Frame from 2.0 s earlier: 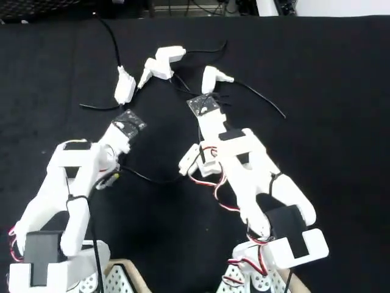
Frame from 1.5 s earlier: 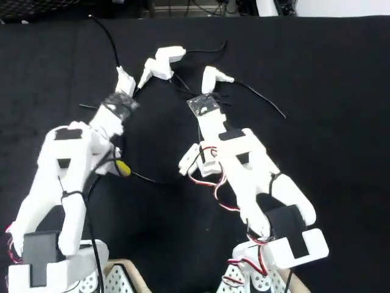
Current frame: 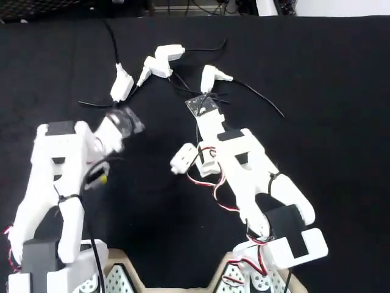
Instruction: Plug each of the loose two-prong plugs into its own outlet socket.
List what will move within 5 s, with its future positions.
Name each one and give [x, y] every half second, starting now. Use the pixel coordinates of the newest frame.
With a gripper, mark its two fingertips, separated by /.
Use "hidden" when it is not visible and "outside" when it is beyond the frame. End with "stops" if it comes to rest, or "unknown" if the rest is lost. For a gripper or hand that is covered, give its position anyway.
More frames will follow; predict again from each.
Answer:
white two-prong plug: [94, 182] [96, 189] [98, 195] [100, 187] [99, 173] [94, 170] [92, 170] [93, 172] hidden hidden hidden
left gripper: [93, 175]/[104, 182] [97, 183]/[106, 190] [100, 190]/[107, 196] [99, 184]/[105, 190] [94, 174]/[101, 181] [89, 170]/[95, 177] [82, 163]/[87, 170] [86, 166]/[91, 173] [97, 174]/[103, 181] [107, 182]/[114, 188] [114, 188]/[121, 194]

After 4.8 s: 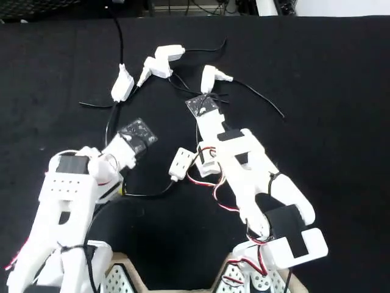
white two-prong plug: hidden [110, 193] hidden hidden hidden hidden hidden hidden hidden hidden [177, 133]
left gripper: [114, 187]/[121, 193] [114, 190]/[123, 195] [121, 171]/[129, 175] [129, 146]/[137, 149] [137, 122]/[145, 123] [168, 118]/[176, 120] [191, 115]/[200, 115] [196, 124]/[204, 126] [191, 125]/[199, 126] [190, 134]/[199, 136] [174, 126]/[183, 128]
right gripper: [197, 148]/[208, 145] [197, 148]/[208, 145] [197, 147]/[208, 143] [197, 145]/[208, 142] [197, 144]/[208, 140] [200, 142]/[210, 138] [201, 143]/[211, 140] [202, 138]/[213, 135] [203, 128]/[213, 126] [205, 137]/[215, 134] [187, 138]/[197, 133]

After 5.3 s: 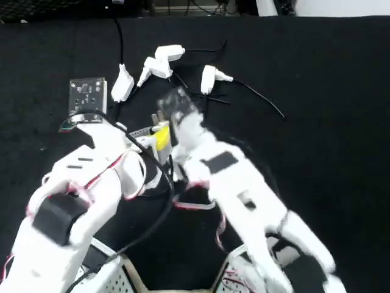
white two-prong plug: [161, 134] [154, 135] [133, 117] [127, 154] [121, 190] [128, 219] [127, 224] [127, 224] [125, 218] [124, 211] [122, 204]
left gripper: [158, 125]/[168, 126] [149, 128]/[159, 130] [126, 107]/[137, 108] [121, 145]/[134, 148] [117, 183]/[131, 187] [126, 207]/[148, 223] [125, 188]/[157, 203] [111, 210]/[144, 226] [108, 214]/[137, 226] [110, 211]/[131, 217] [112, 207]/[126, 208]
right gripper: [174, 133]/[185, 128] [199, 106]/[210, 102] [193, 105]/[204, 101] [202, 108]/[213, 105] [211, 111]/[222, 109] stops

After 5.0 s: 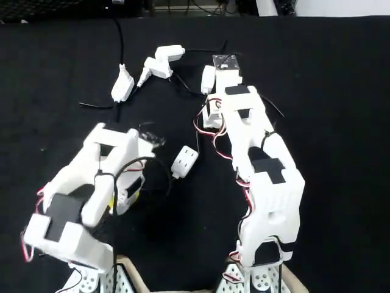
white two-prong plug: [122, 204] [122, 181] hidden hidden [199, 151] [177, 161] [175, 168] [171, 170] [167, 173] [164, 175] [160, 174]
left gripper: [112, 207]/[126, 208] [117, 181]/[129, 184] [175, 150]/[183, 152] [200, 143]/[207, 146] [202, 142]/[210, 145] [182, 153]/[191, 159] [178, 163]/[187, 170] [175, 164]/[184, 172] [173, 164]/[181, 174] [170, 165]/[178, 174] [165, 164]/[172, 170]
right gripper: [213, 111]/[224, 109] [213, 111]/[224, 109] [268, 82]/[279, 84] [260, 82]/[271, 81] [230, 100]/[241, 99] [191, 129]/[198, 127] [178, 143]/[184, 138] [170, 158]/[175, 152] [161, 173]/[166, 167] [161, 174]/[166, 168] [168, 161]/[173, 155]

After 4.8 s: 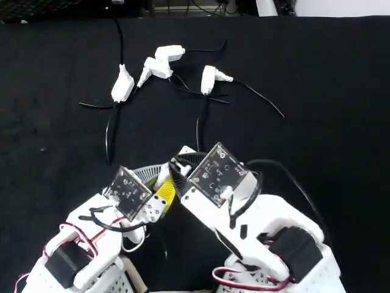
white two-prong plug: [163, 175] [157, 172] [134, 173] [143, 173] [157, 181] [169, 222] [177, 265] [175, 269] stops
left gripper: [167, 164]/[174, 172] [161, 164]/[169, 168] [152, 159]/[157, 161] [158, 158]/[164, 161] [160, 165]/[178, 174] [158, 172]/[191, 190] [158, 170]/[189, 193] [138, 175]/[170, 194] [118, 173]/[151, 184] [136, 205]/[158, 225] [122, 216]/[142, 238]
right gripper: [169, 163]/[174, 157] [167, 157]/[172, 152] [168, 164]/[174, 159] [180, 151]/[188, 145] [192, 136]/[203, 129] [197, 131]/[211, 123] [193, 132]/[208, 123] [191, 135]/[206, 126] [192, 145]/[206, 136] [191, 146]/[205, 137] [188, 153]/[202, 142]

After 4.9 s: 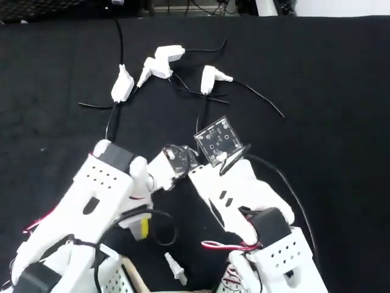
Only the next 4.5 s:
left gripper: [123, 217]/[143, 239] [120, 213]/[138, 233] [117, 210]/[133, 228] [114, 198]/[131, 214] [112, 181]/[130, 195] [110, 163]/[129, 176] [105, 171]/[126, 174] [62, 164]/[75, 157] outside outside
right gripper: [189, 151]/[203, 141] [184, 159]/[198, 148] [179, 166]/[193, 155] [184, 161]/[197, 151] [194, 149]/[208, 140] [205, 136]/[220, 129] [208, 133]/[223, 126] [184, 152]/[197, 144] [153, 201]/[161, 190] [143, 236]/[147, 223]

